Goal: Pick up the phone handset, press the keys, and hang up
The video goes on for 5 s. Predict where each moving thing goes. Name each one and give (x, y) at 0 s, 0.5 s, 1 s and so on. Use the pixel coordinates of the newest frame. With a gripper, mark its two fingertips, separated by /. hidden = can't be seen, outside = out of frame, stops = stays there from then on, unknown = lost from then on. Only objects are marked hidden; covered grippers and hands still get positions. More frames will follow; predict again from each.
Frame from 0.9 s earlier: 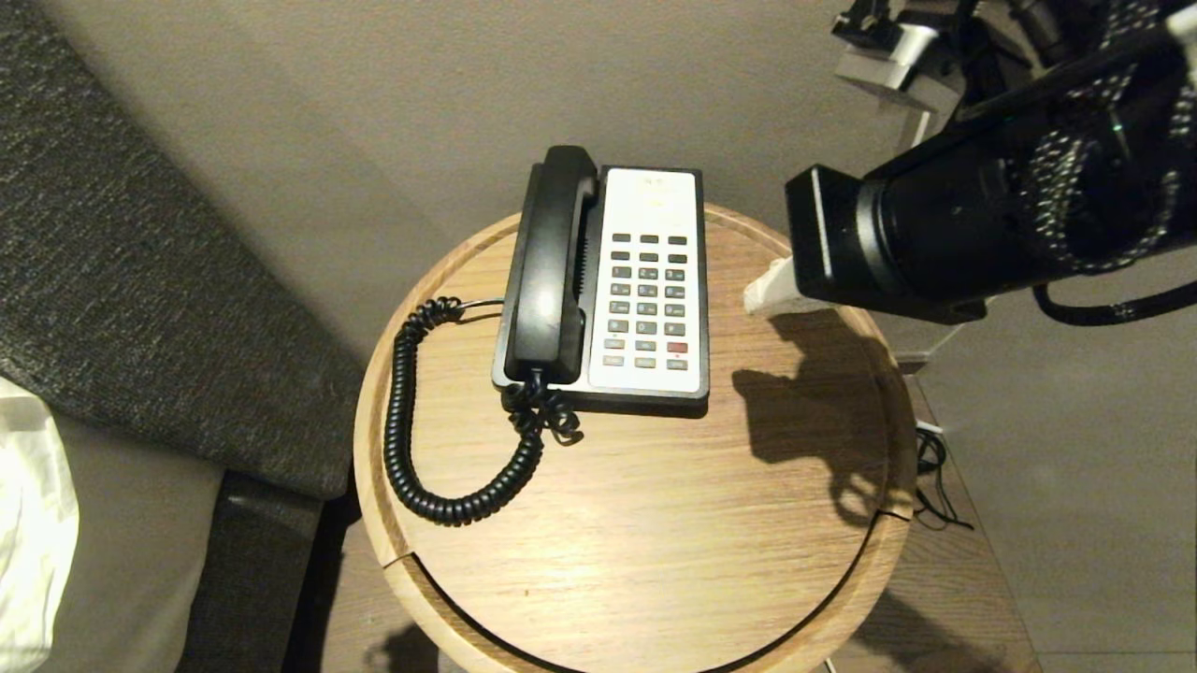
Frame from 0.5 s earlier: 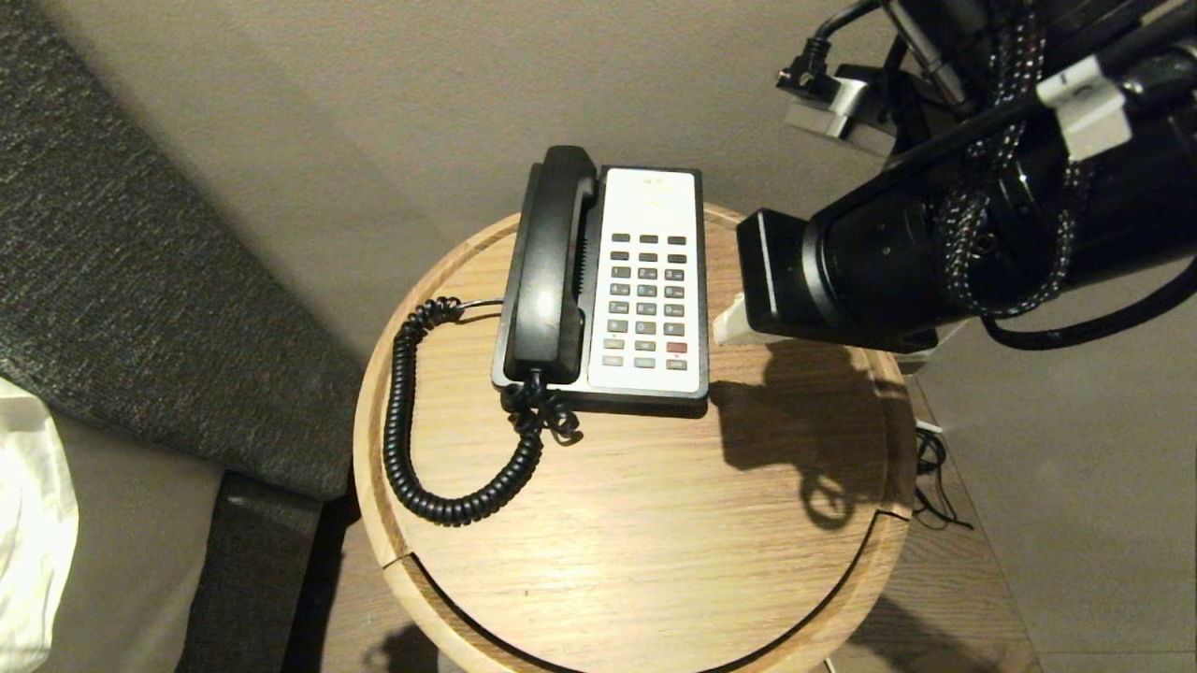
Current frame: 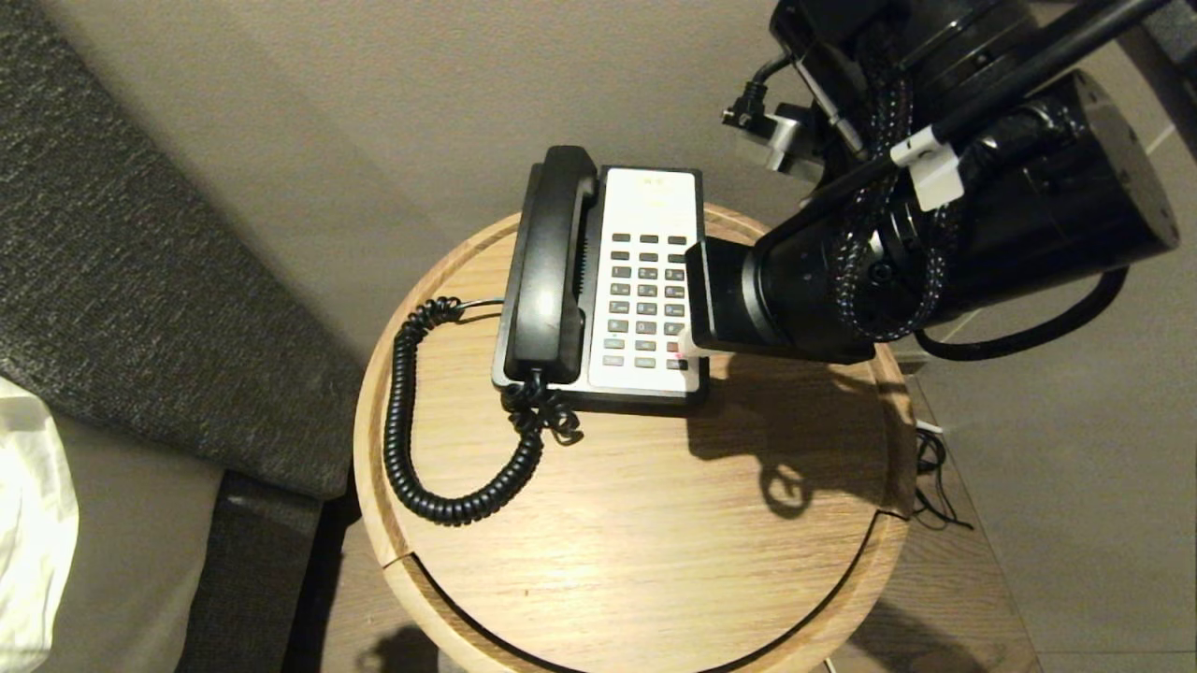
robot gripper: (677, 344)/(681, 355) (668, 344)/(671, 356) (668, 350)/(671, 361) (665, 351)/(669, 362) (692, 329)/(696, 341) (851, 268)/(856, 281) (1038, 221)/(1044, 234) outside outside outside outside

